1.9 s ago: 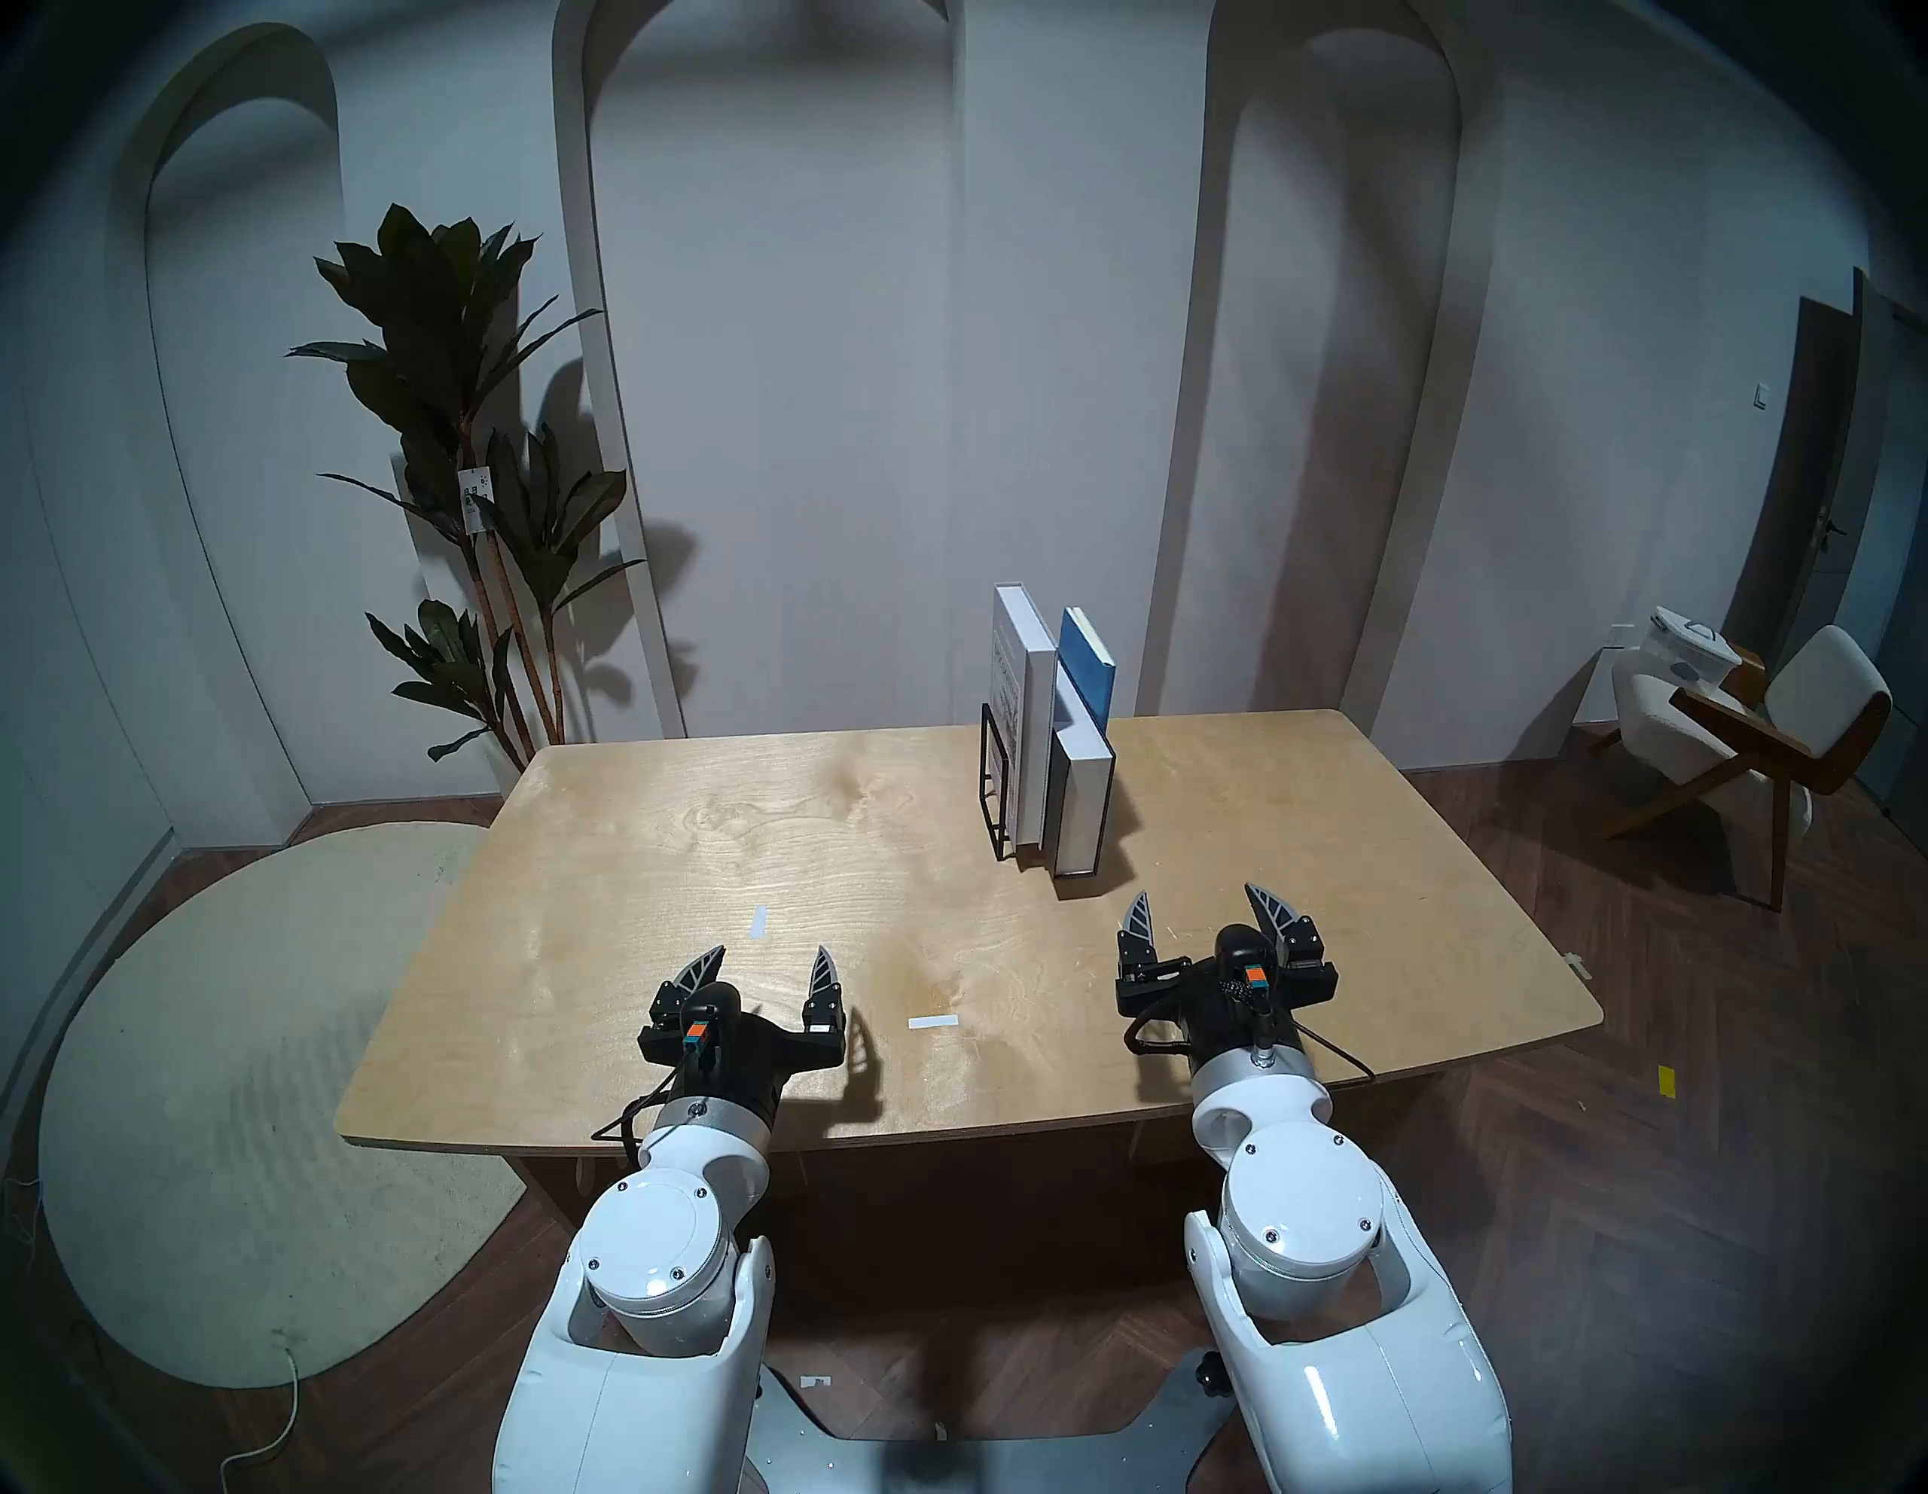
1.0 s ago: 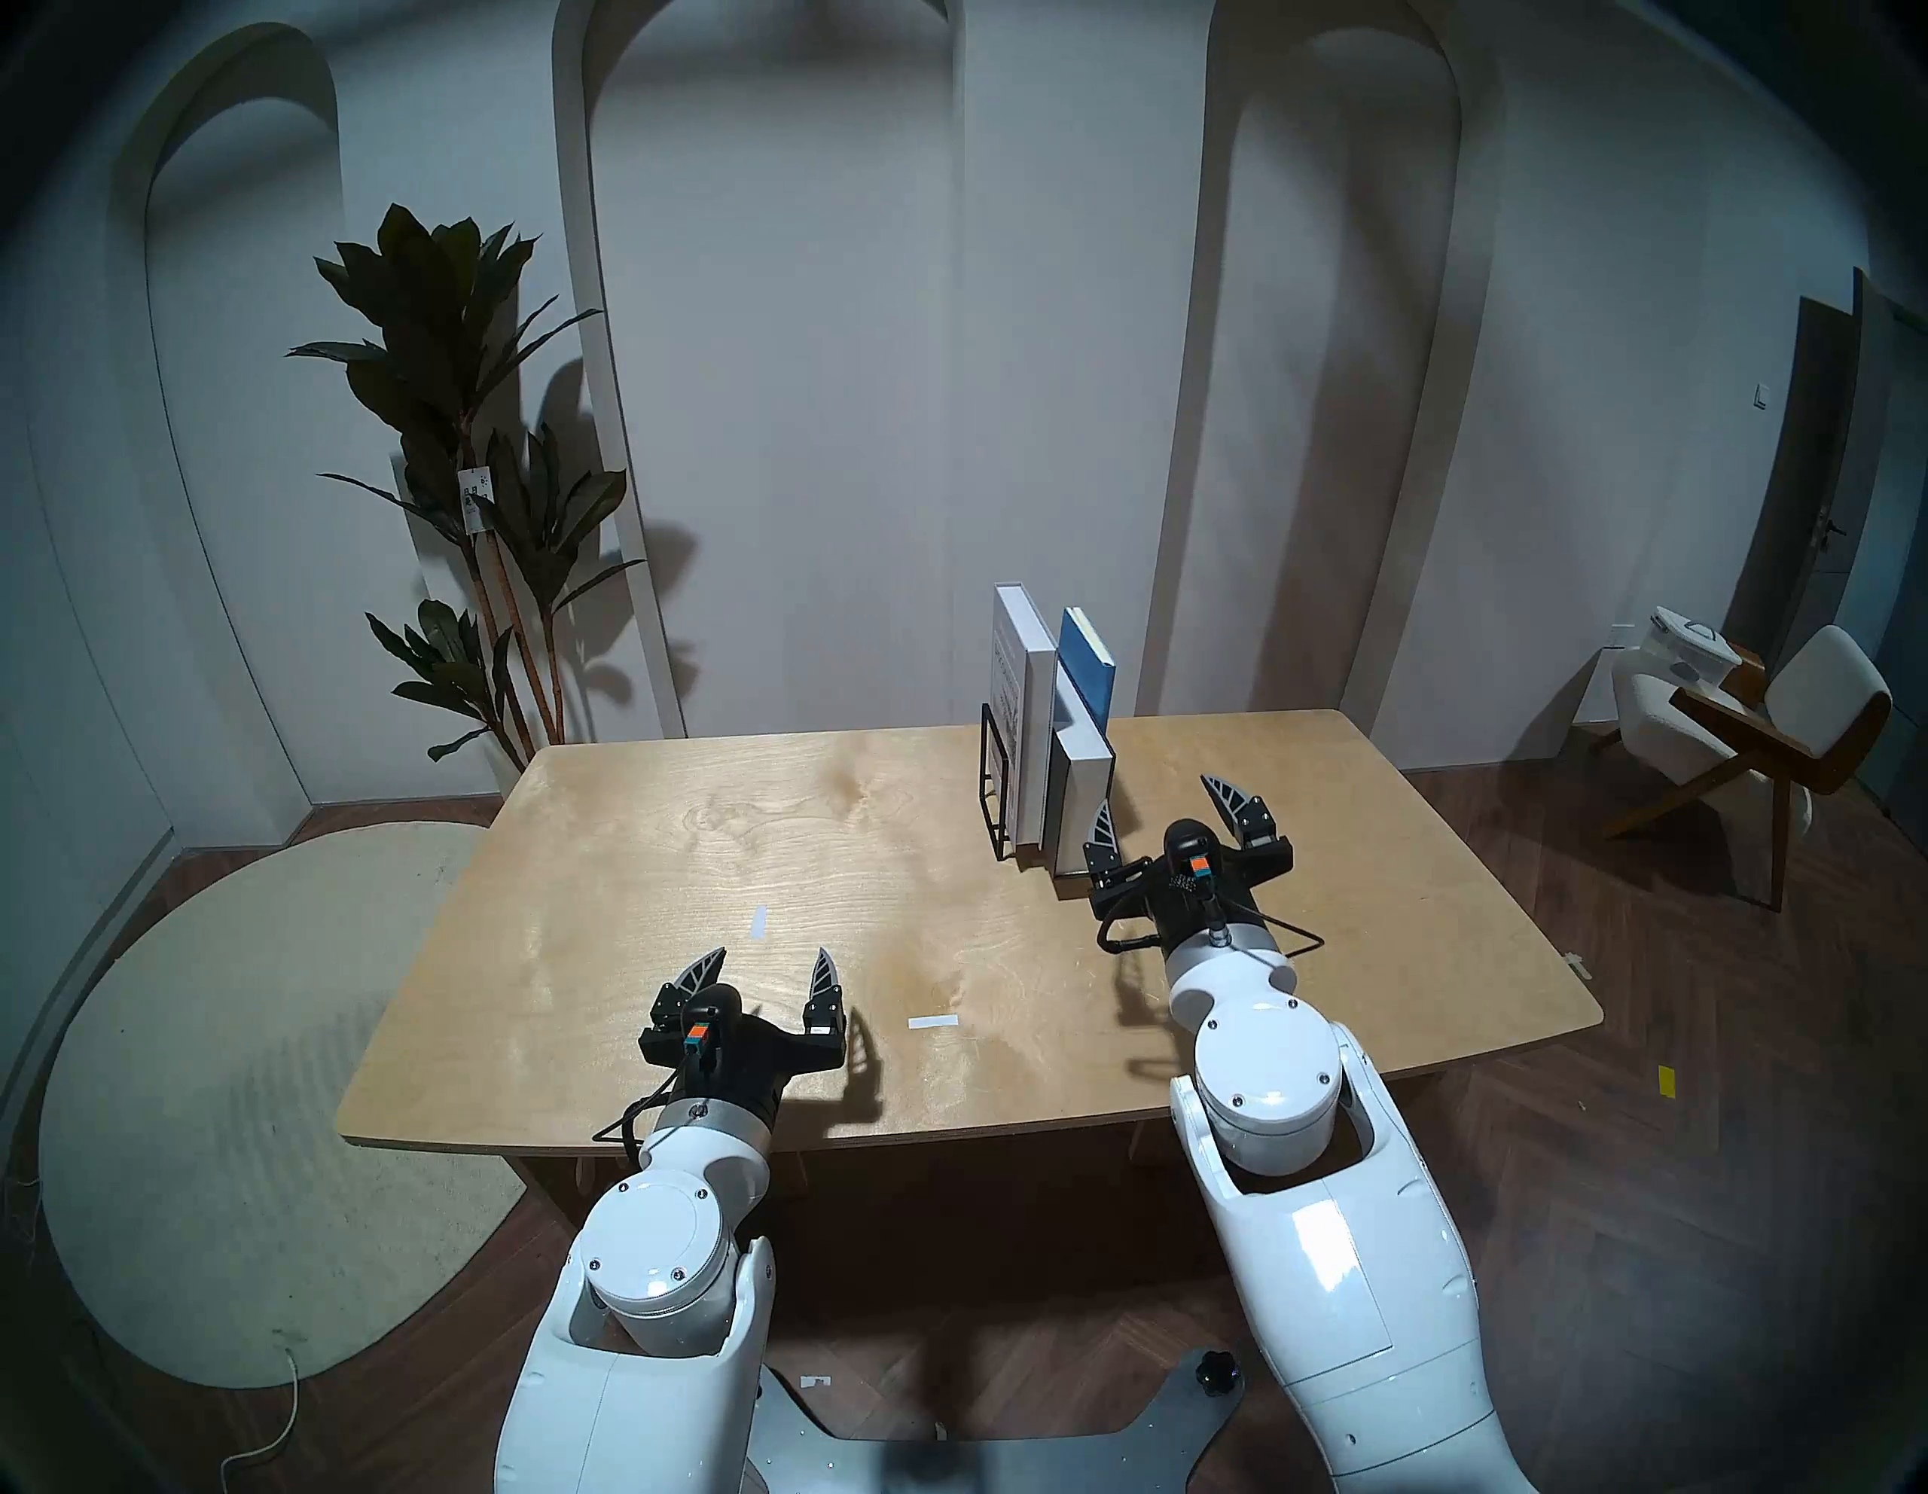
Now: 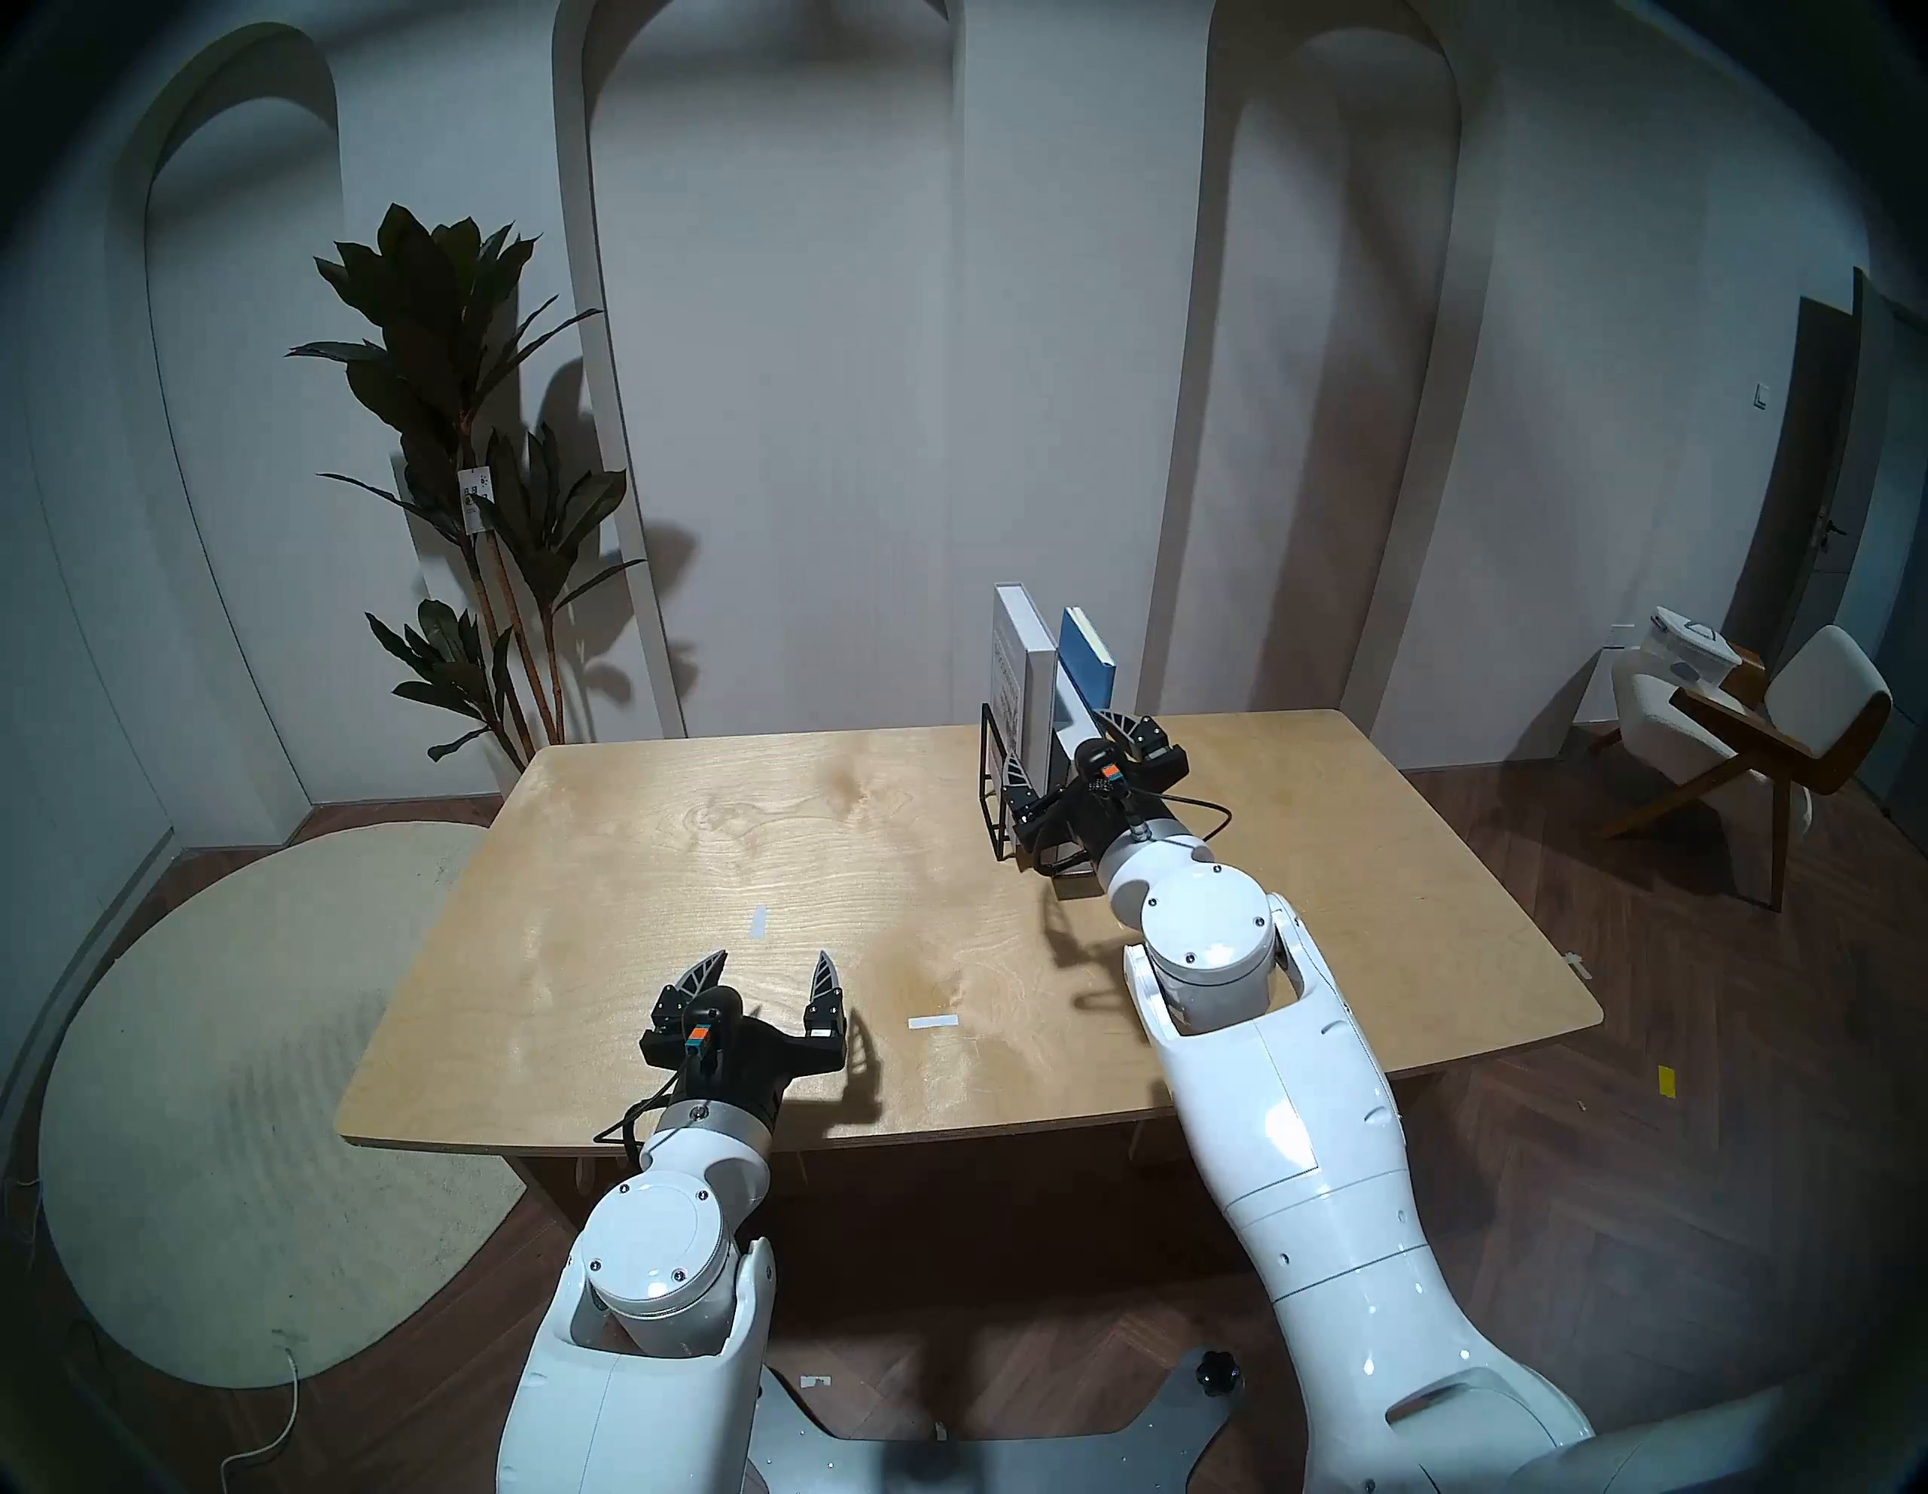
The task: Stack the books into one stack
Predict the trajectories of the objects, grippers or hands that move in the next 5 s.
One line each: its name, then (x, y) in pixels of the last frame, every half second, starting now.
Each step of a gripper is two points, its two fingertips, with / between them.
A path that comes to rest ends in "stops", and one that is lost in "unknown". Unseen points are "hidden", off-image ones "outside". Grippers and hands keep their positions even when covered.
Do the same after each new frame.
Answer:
lavender-grey book: (1021, 714) (1021, 714) (1019, 713) (1015, 712) (1011, 711) (1021, 708) (1039, 690) (1027, 611) (971, 638) (915, 664) (912, 734)
blue book: (1084, 717) (1084, 717) (1082, 716) (1078, 715) (1074, 714) (1090, 714) (1118, 720) stops
black wire book rack: (1039, 789) (1039, 789) (1038, 789) (1035, 789) (1032, 789) (1045, 786) (1075, 783) stops
robot's right gripper: (1098, 716)/(1020, 753) (1079, 707)/(1007, 746) (1050, 702)/(985, 744) (1033, 693)/(970, 735) (1022, 657)/(960, 687) (1037, 667)/(1008, 676) (1054, 655)/(1024, 663) (1048, 573)/(1016, 581) (975, 501)/(941, 517) (884, 625)/(867, 653) (886, 723)/(878, 753)

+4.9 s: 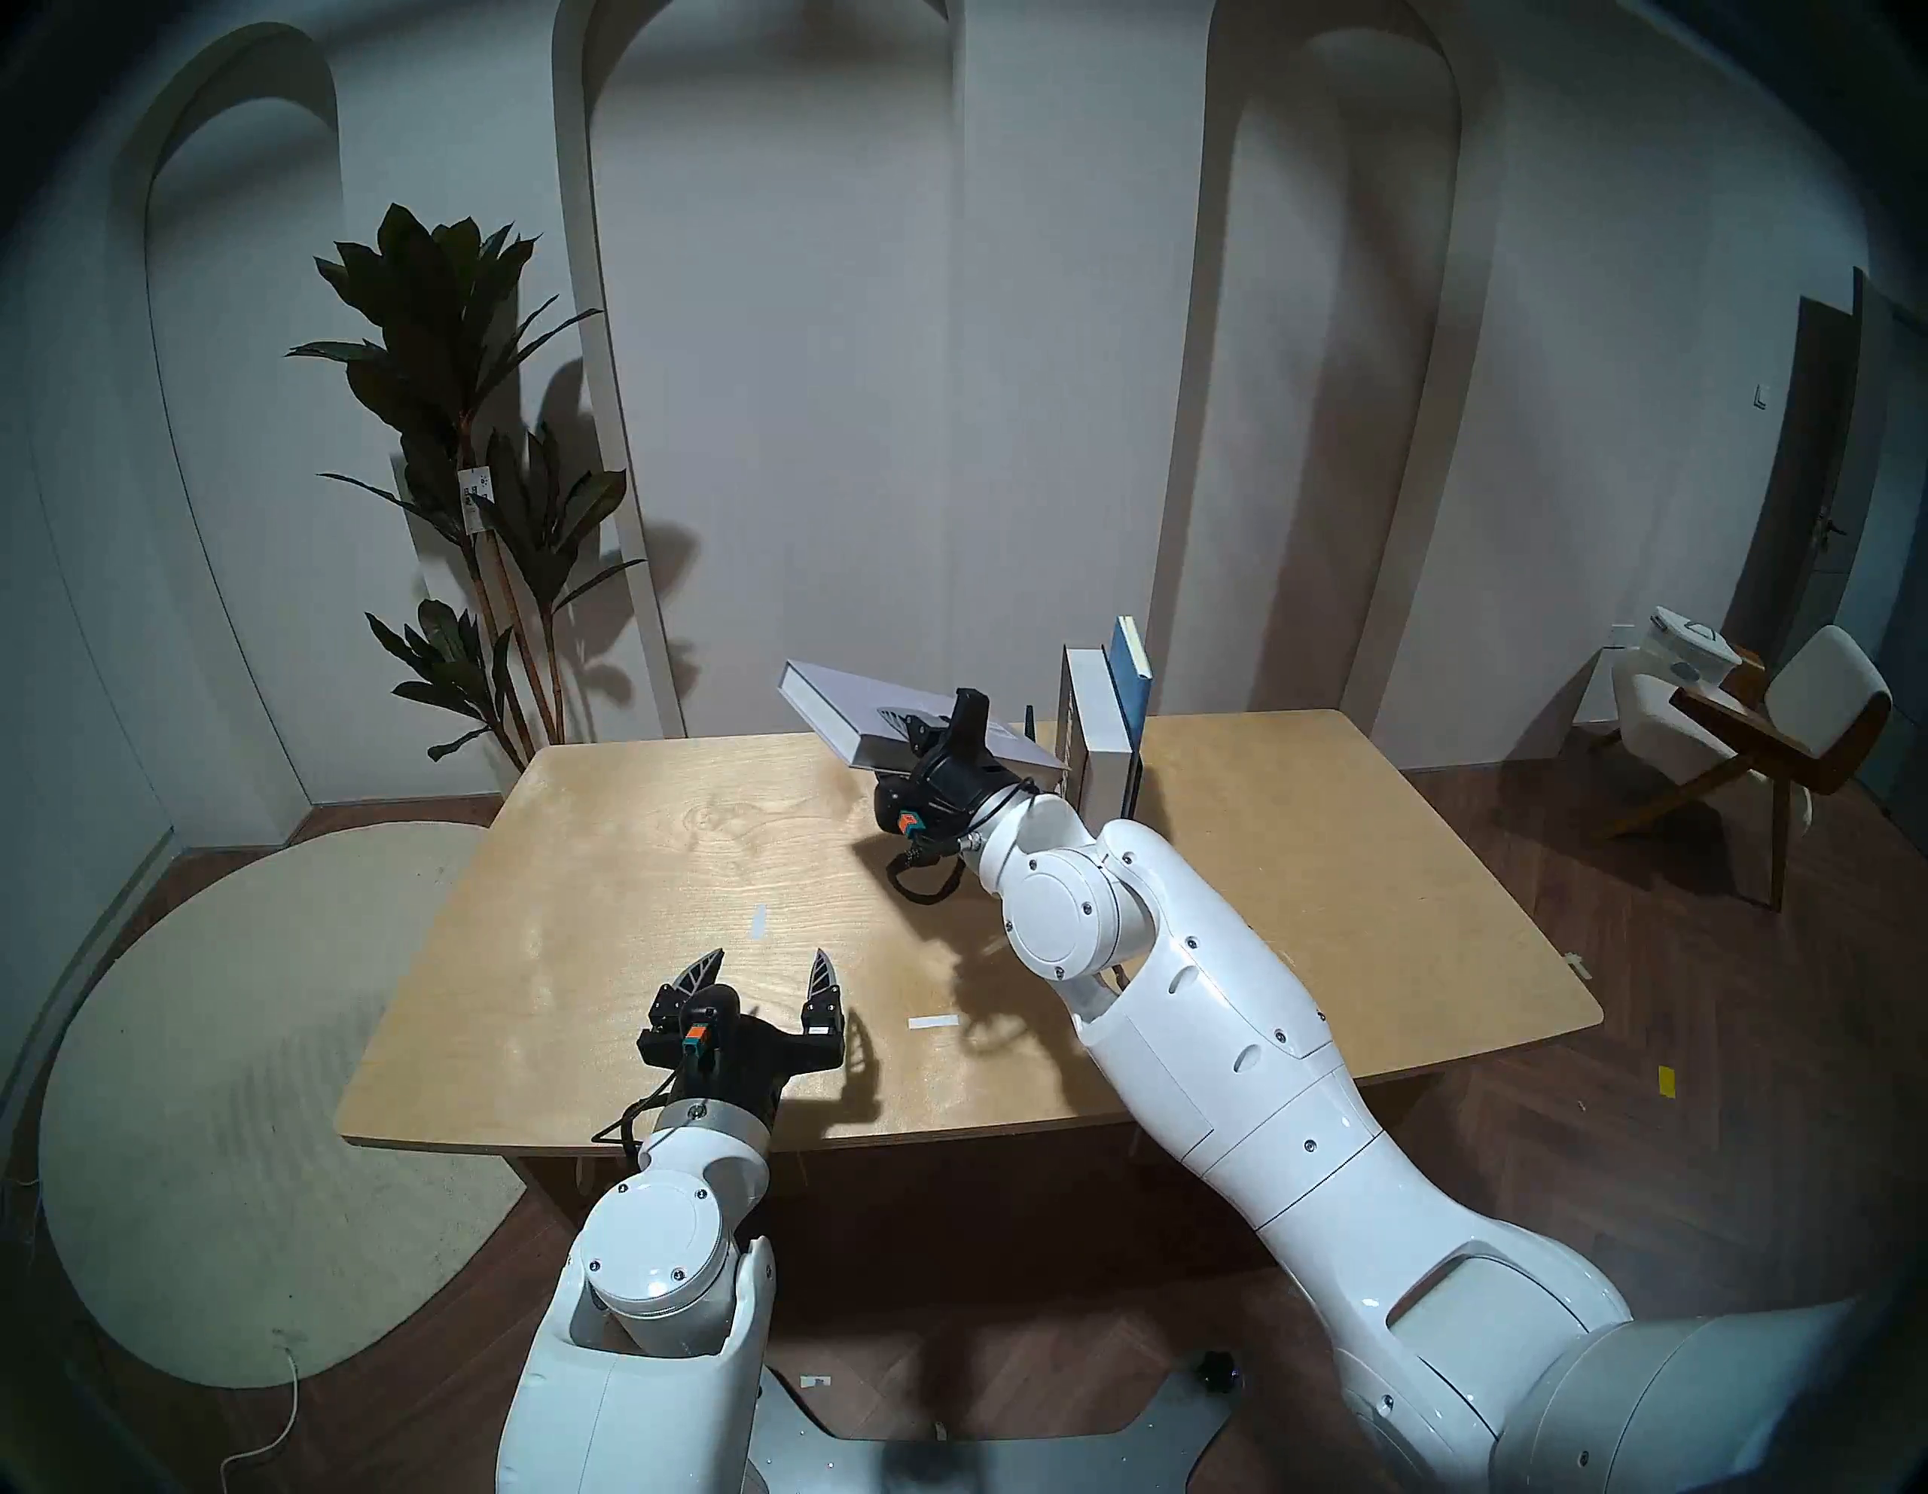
lavender-grey book: (913, 726) (907, 765) (907, 792) (902, 816) (904, 827) (897, 856) (894, 880) (903, 862) (889, 883) stops
robot's right gripper: (886, 711)/(877, 741) (870, 756)/(864, 786) (860, 790)/(856, 820) (857, 789)/(853, 819) (841, 827)/(837, 855) (847, 827)/(835, 904) (848, 854)/(831, 934) (901, 853)/(876, 931) (914, 834)/(872, 907) (922, 750)/(865, 818) (1068, 617)/(988, 670)

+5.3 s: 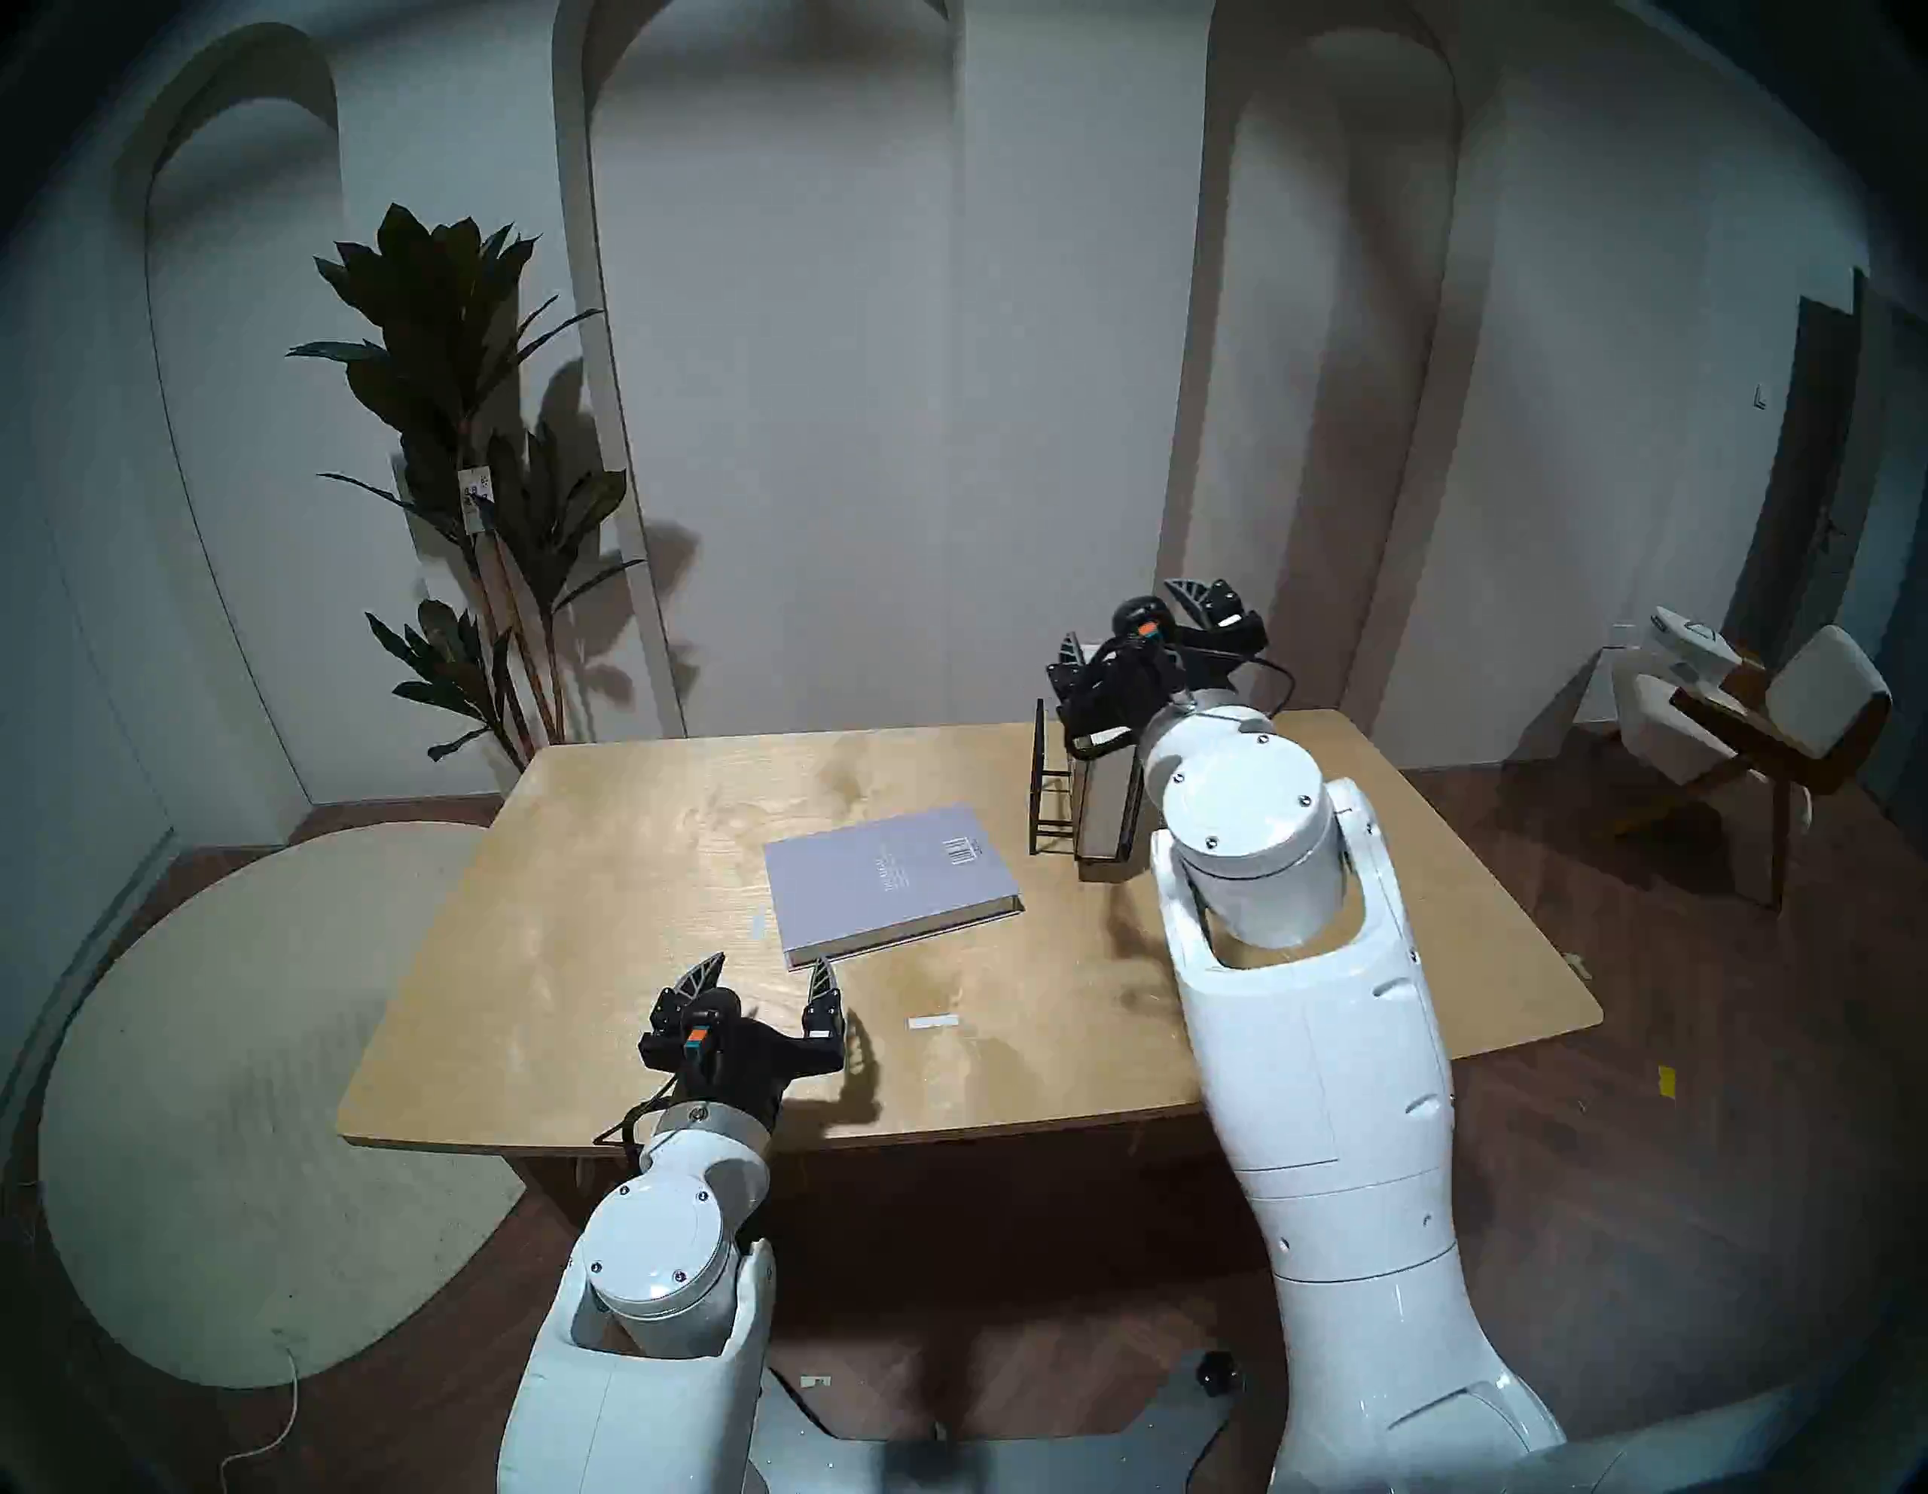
robot's left gripper: (723, 957)/(815, 957) (724, 959)/(816, 959) (725, 962)/(816, 963) (724, 959)/(816, 960) (723, 954)/(815, 954) (743, 947)/(833, 951) (839, 873)/(930, 889) (928, 846)/(1017, 864) (999, 839)/(1090, 856) (1048, 810)/(1141, 825) (1060, 824)/(1147, 838)
robot's right gripper: (1177, 589)/(1086, 632) (1387, 644)/(1281, 670) (1390, 783)/(1289, 802) (1390, 873)/(1294, 887) (1416, 905)/(1325, 917) (1403, 859)/(1311, 876) (1416, 866)/(1325, 879) (1422, 880)/(1331, 890) (1421, 877)/(1330, 885) (1437, 895)/(1348, 899) (1437, 895)/(1349, 898)

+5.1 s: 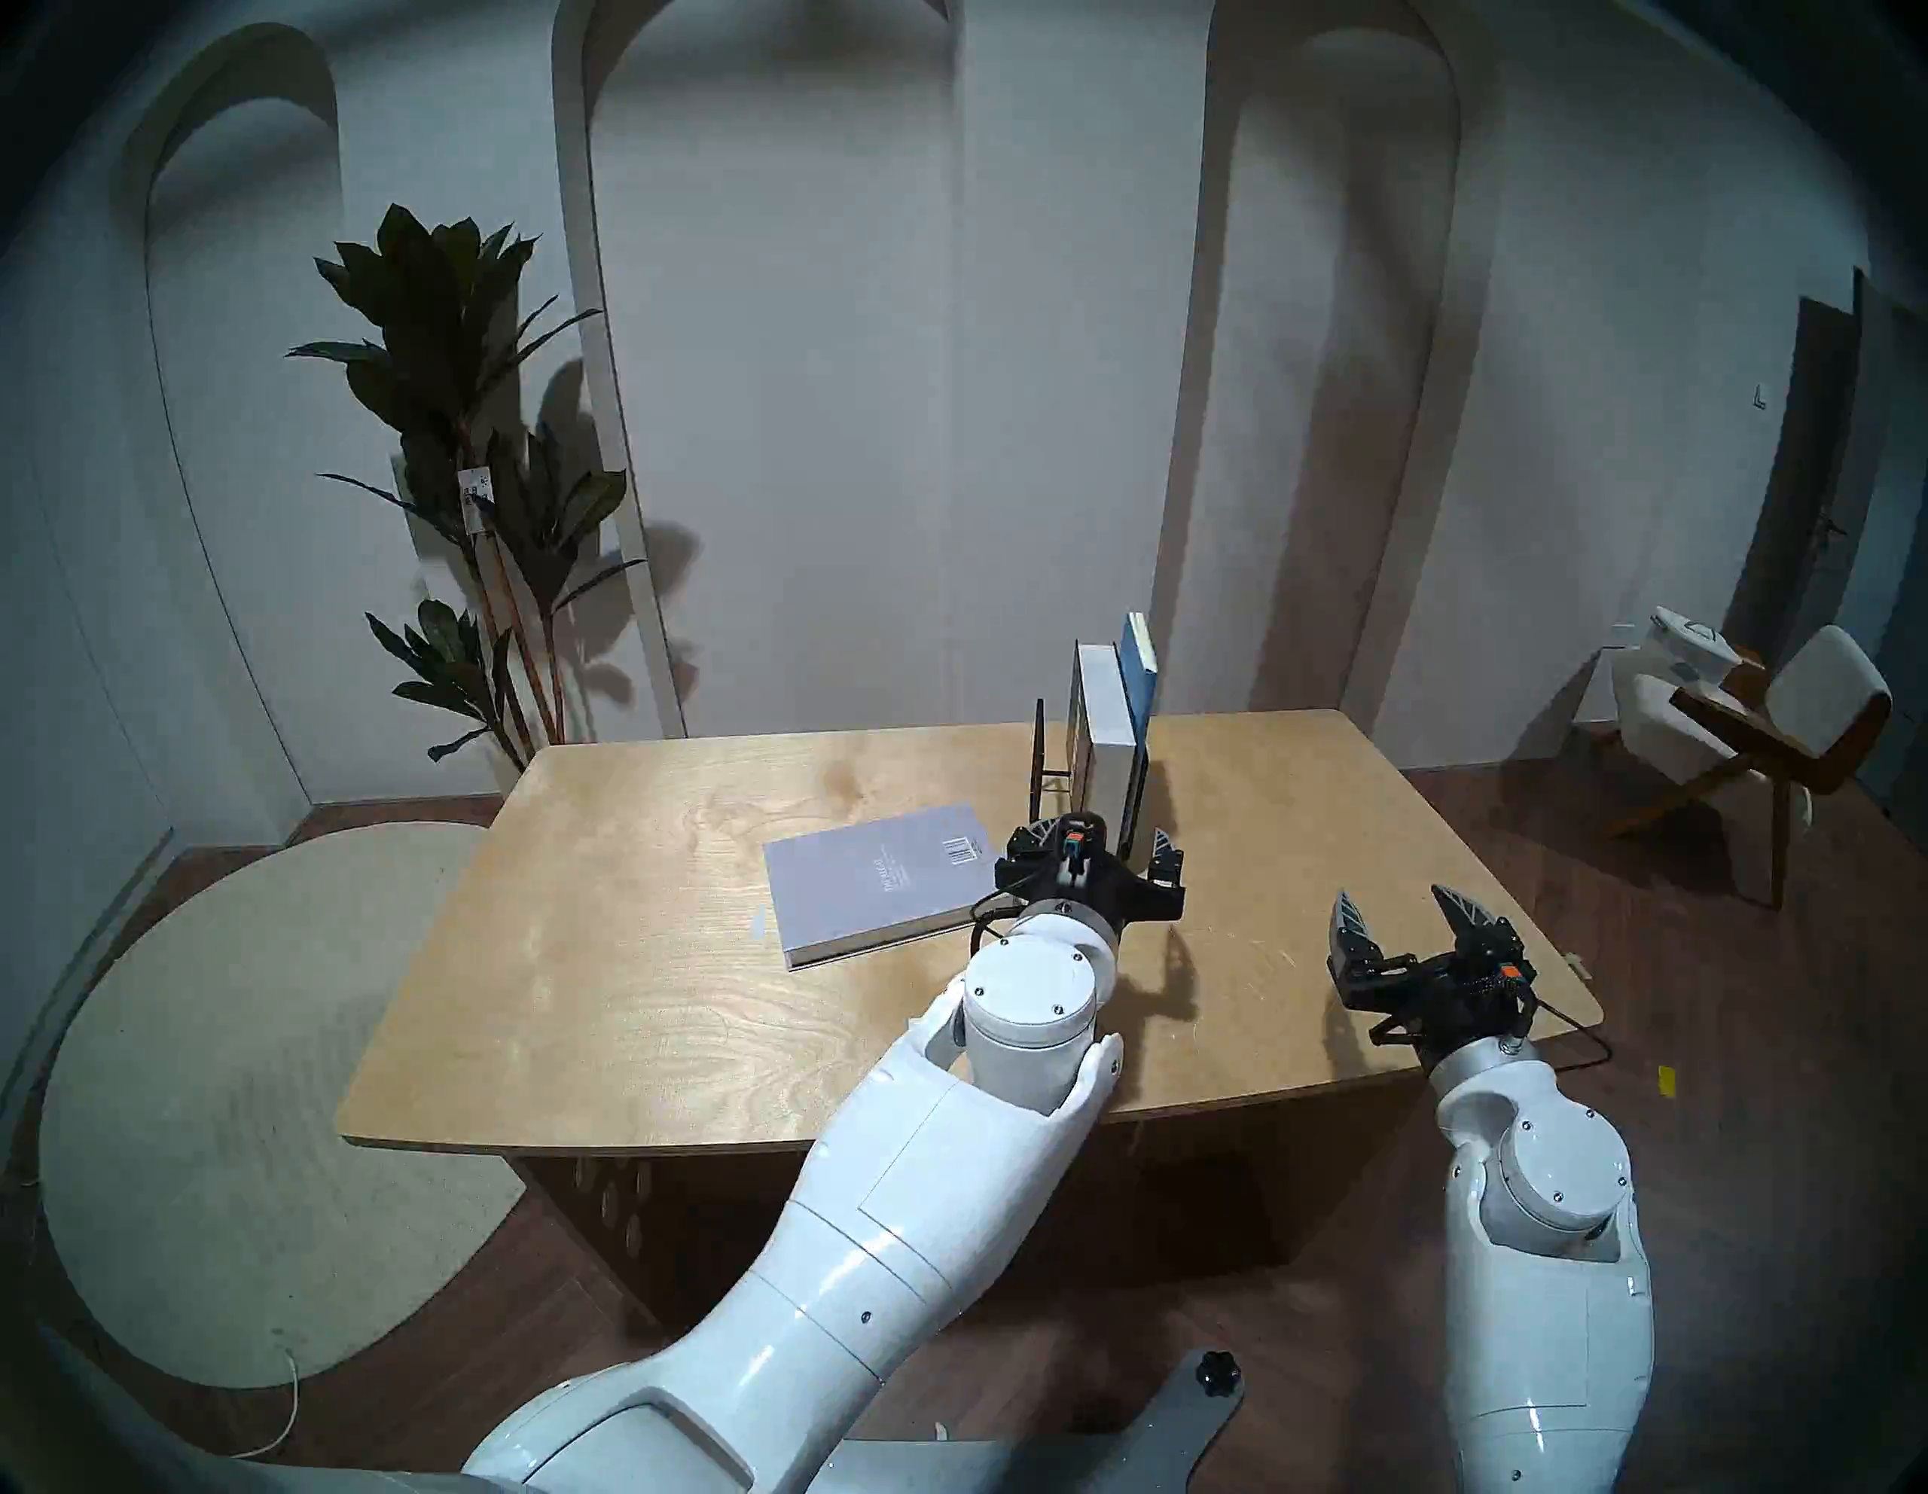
robot's left gripper: (1068, 820)/(1155, 833) (1075, 809)/(1161, 816) (1085, 809)/(1170, 811) (1077, 798)/(1160, 798) (1089, 782)/(1172, 780) (1079, 804)/(1158, 802) (1099, 778)/(1182, 773) (1037, 795)/(1122, 789) (1057, 804)/(1140, 808) (1036, 812)/(1114, 814) (1065, 791)/(1145, 796)

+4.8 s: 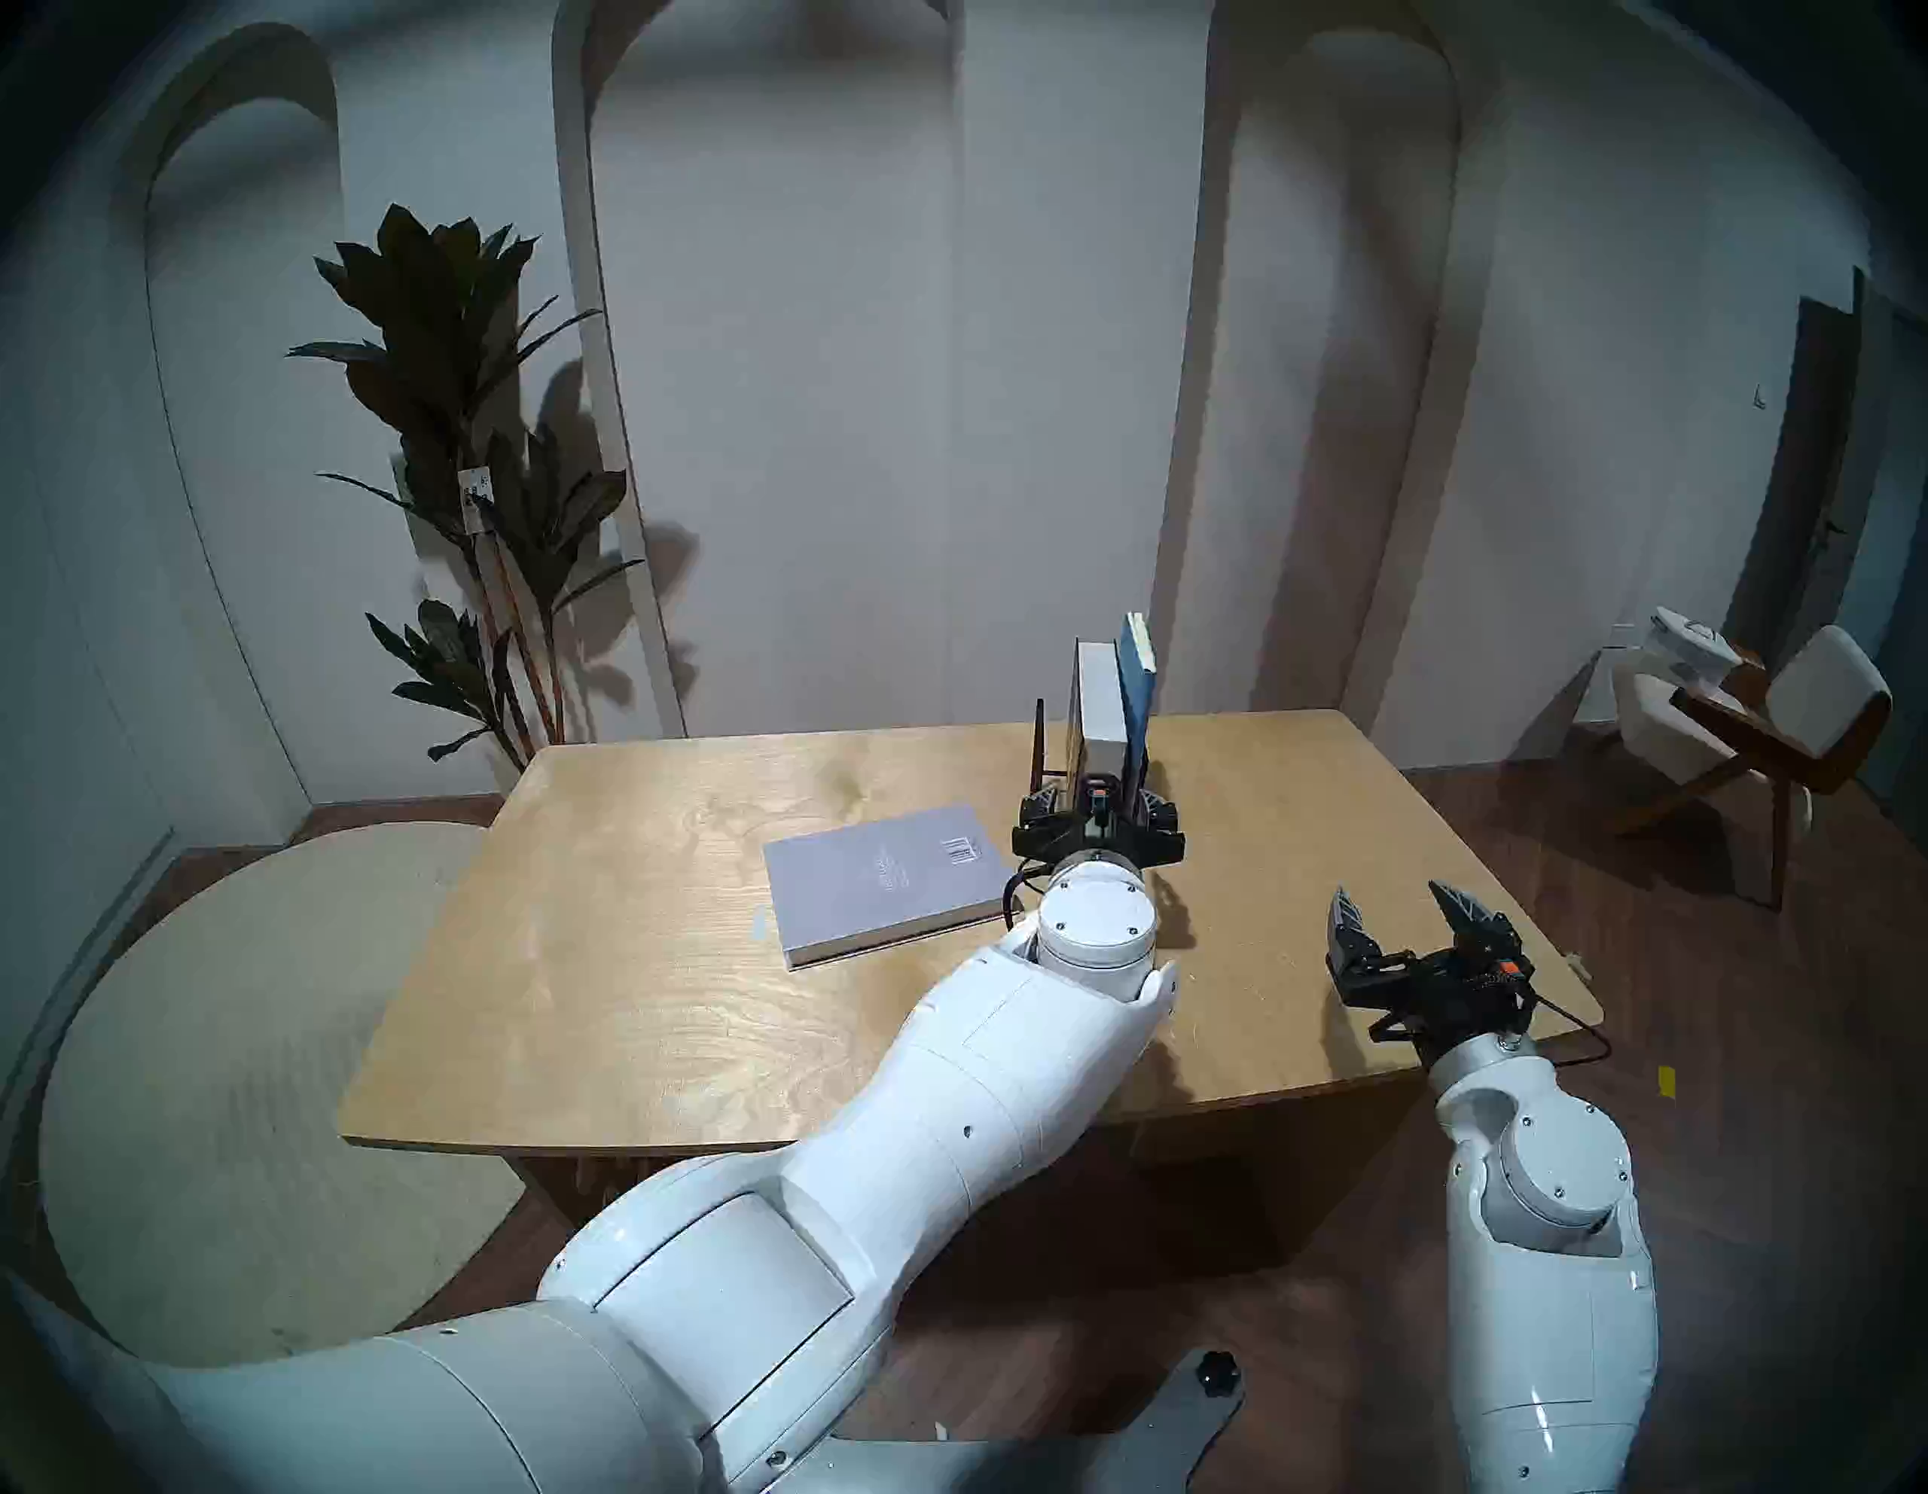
black CENTURY book: (1096, 747) (1096, 747) (1100, 744) (1109, 739) (1105, 725) (1078, 687) (1013, 630) (949, 572) (886, 657) (925, 720) (962, 796)
blue book: (1133, 723) (1133, 723) (1133, 723) (1142, 726) (1145, 727) (1145, 729) (1143, 731) (1142, 732) (1100, 735) (1073, 741) (1073, 741)
robot's left gripper: (1060, 790)/(1140, 793) (1054, 797)/(1131, 802) (1060, 776)/(1138, 778) (1099, 766)/(1129, 767) (1087, 762)/(1116, 763) (1075, 721)/(1106, 721) (1017, 637)/(1049, 636) (922, 649)/(956, 653) (852, 740)/(884, 752) (866, 798)/(889, 817) (897, 877)/(900, 893)

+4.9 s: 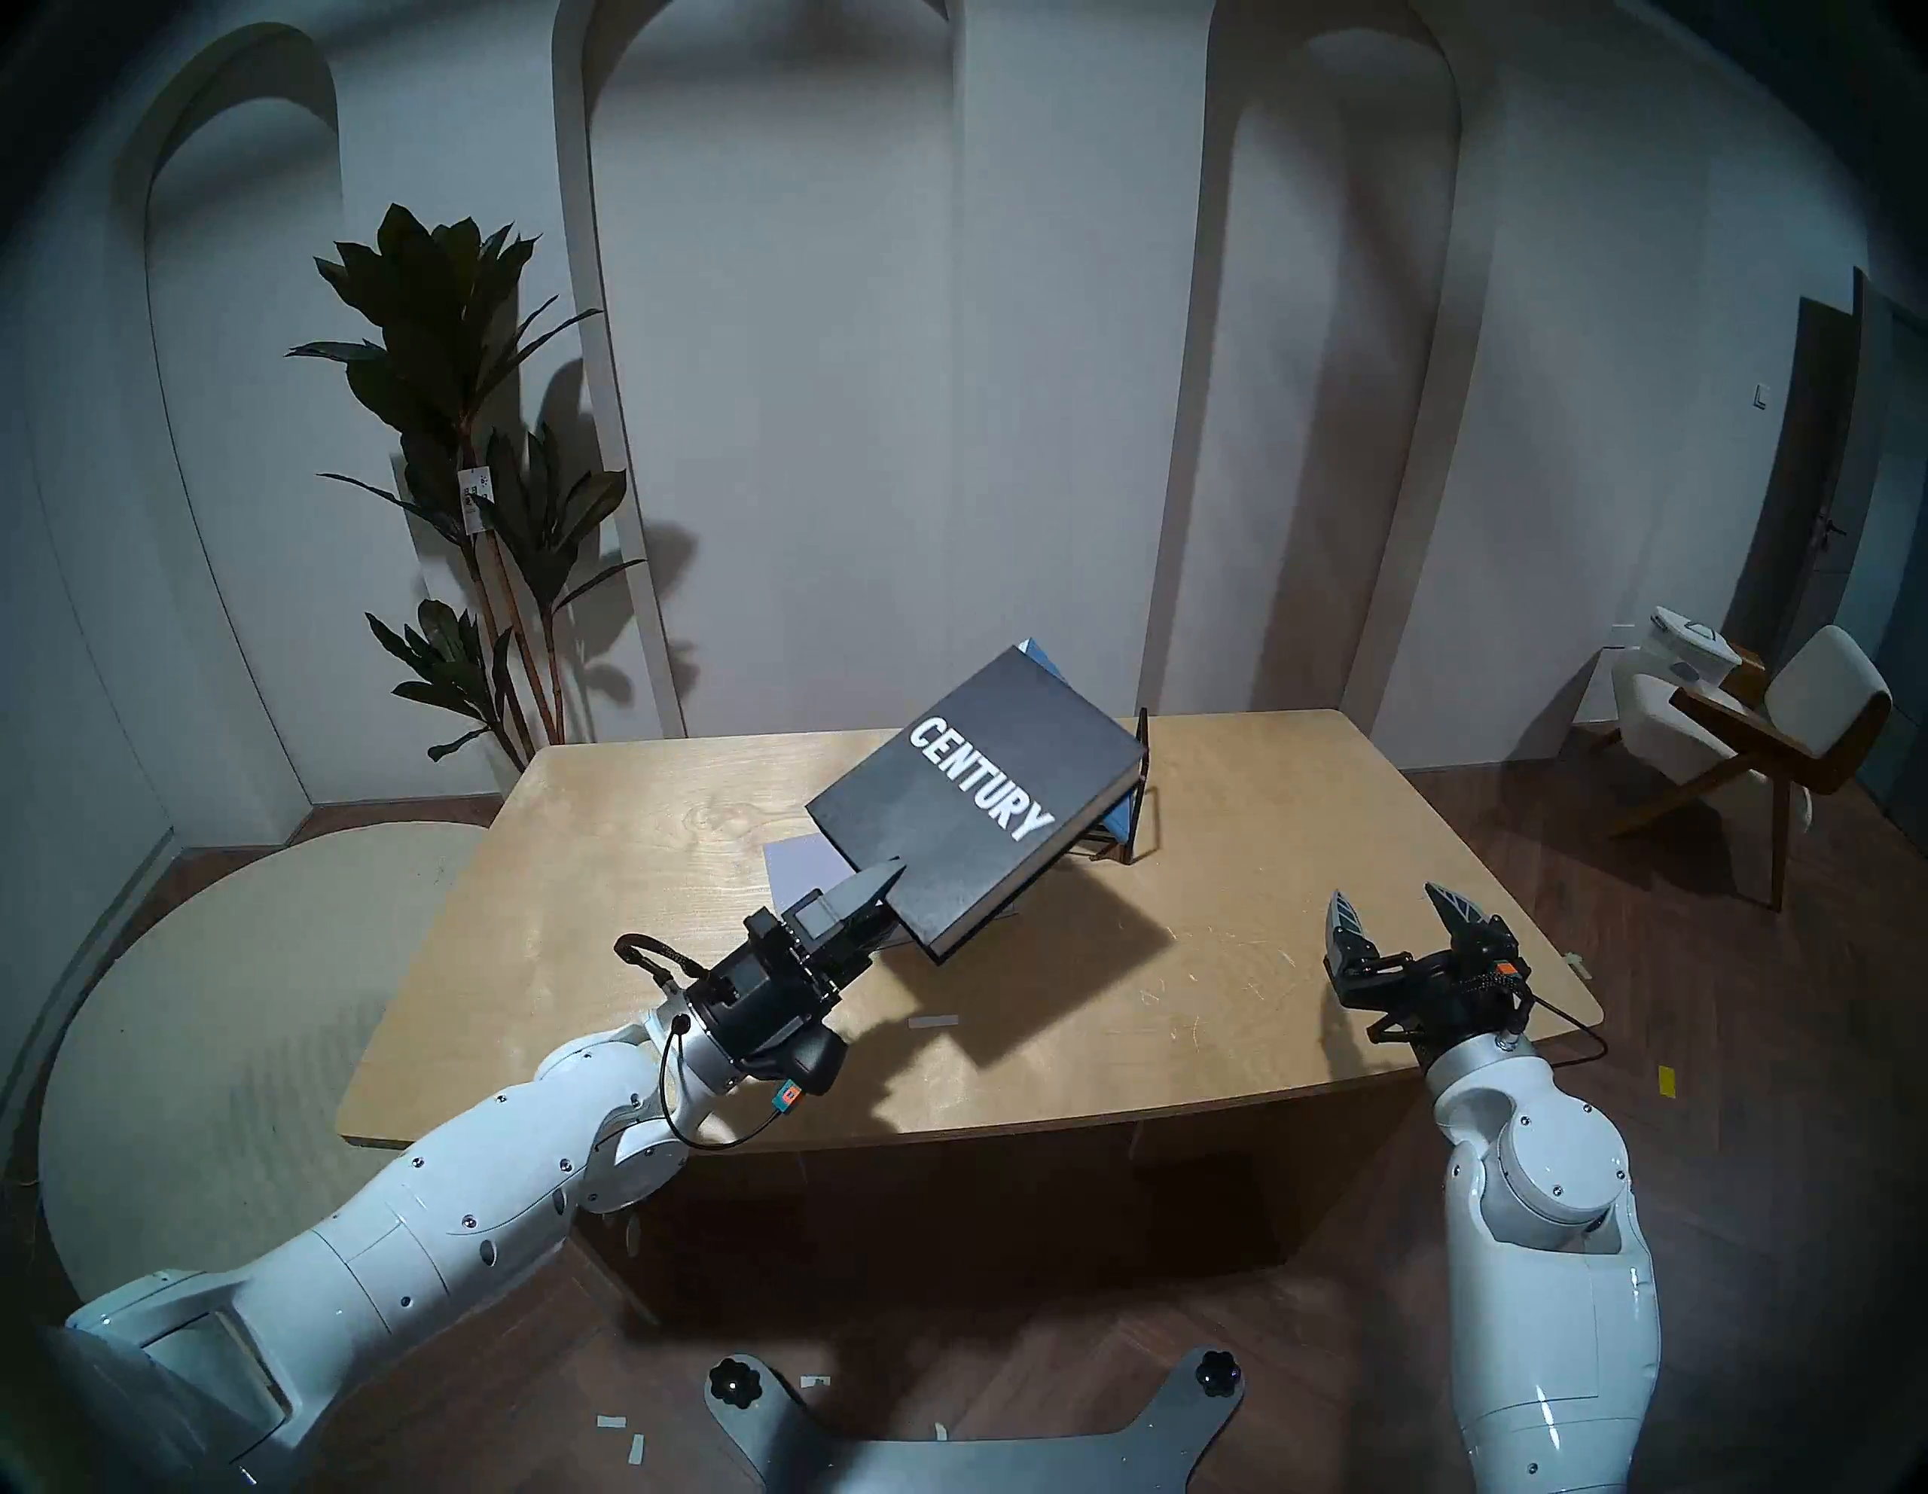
black CENTURY book: (976, 798) (907, 786) (901, 852) (896, 851) (889, 849) (875, 851) (872, 858) (878, 859) (875, 864) (882, 876) (892, 870)
robot's left gripper: (900, 868)/(908, 884) (846, 831)/(845, 849) (843, 881)/(837, 901) (843, 857)/(837, 877) (821, 840)/(798, 888) (822, 853)/(791, 901) (830, 854)/(798, 897) (811, 875)/(775, 909) (844, 908)/(807, 921) (805, 917)/(765, 912) (818, 761)/(797, 784)

